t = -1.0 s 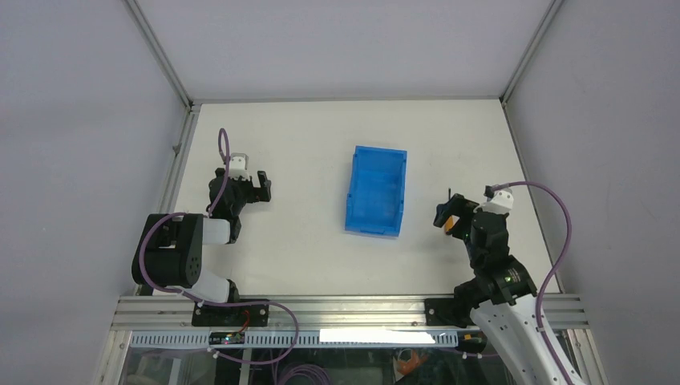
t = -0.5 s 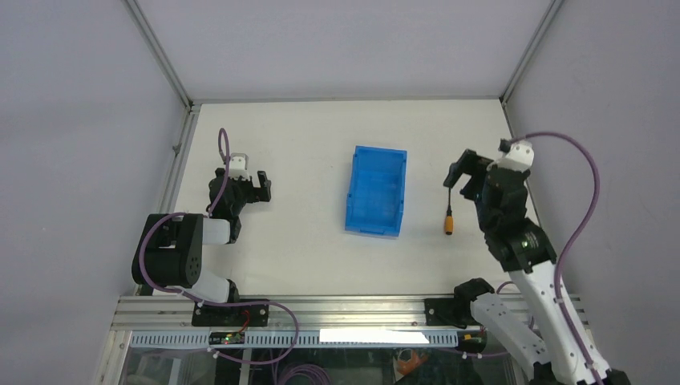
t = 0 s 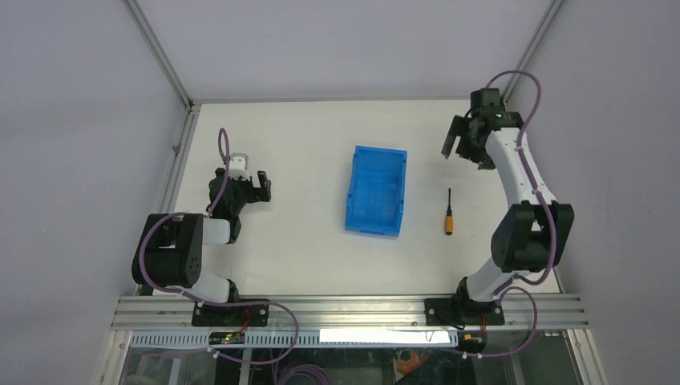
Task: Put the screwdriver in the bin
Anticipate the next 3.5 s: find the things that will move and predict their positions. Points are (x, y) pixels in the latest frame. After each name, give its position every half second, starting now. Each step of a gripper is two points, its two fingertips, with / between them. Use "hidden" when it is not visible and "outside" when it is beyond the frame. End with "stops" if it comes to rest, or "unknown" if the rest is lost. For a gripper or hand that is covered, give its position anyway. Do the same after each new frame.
orange-handled screwdriver: (448, 213) (445, 211) (457, 186) (425, 171) (371, 184) (370, 203) stops
robot's right gripper: (449, 156)/(478, 166) (440, 214)/(453, 218) (454, 199)/(454, 199) (419, 164)/(420, 164) (370, 187)/(370, 187) (367, 201)/(379, 201) (360, 172)/(391, 170) (411, 180)/(443, 180)

